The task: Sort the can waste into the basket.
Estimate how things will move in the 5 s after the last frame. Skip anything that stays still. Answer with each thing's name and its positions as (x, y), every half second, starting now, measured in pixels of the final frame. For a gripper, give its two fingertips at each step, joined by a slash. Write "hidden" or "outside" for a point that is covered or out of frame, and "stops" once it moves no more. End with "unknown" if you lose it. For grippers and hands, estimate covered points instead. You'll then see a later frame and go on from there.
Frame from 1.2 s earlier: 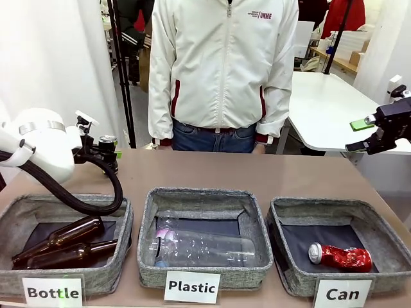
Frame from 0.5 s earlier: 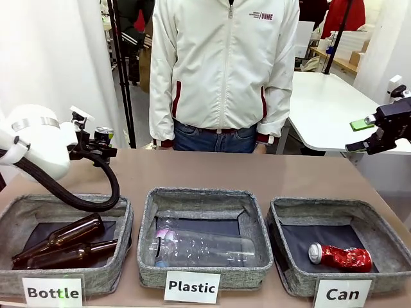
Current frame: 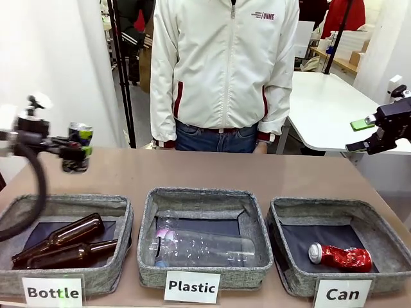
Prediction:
black crushed can: (78, 148) (101, 147) (124, 146) (147, 145) (170, 144) (232, 160) (304, 181) (335, 193) (329, 215) (321, 230) (318, 223)
robot's left gripper: (100, 151)/(100, 151) (98, 152)/(98, 152) (96, 155)/(96, 155) (94, 162)/(94, 162) (174, 156)/(174, 156) (311, 155)/(311, 155) (343, 206)/(343, 206) (344, 211)/(340, 188) (345, 208)/(341, 184) (339, 197)/(333, 169) (248, 141)/(247, 129)
robot's right gripper: (347, 149)/(351, 127) (347, 149)/(351, 127) (347, 149)/(351, 127) (347, 149)/(351, 127) outside/(410, 139) outside outside outside outside outside outside

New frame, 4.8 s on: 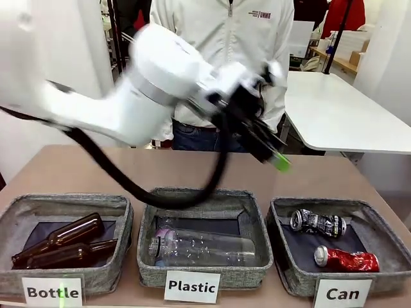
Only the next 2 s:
robot's left gripper: (298, 171)/(293, 150) (161, 125)/(163, 128) (47, 124)/(61, 147) (54, 124)/(68, 147) (53, 124)/(67, 147)
robot's right gripper: outside (381, 135)/(385, 105) (323, 138)/(323, 108) stops

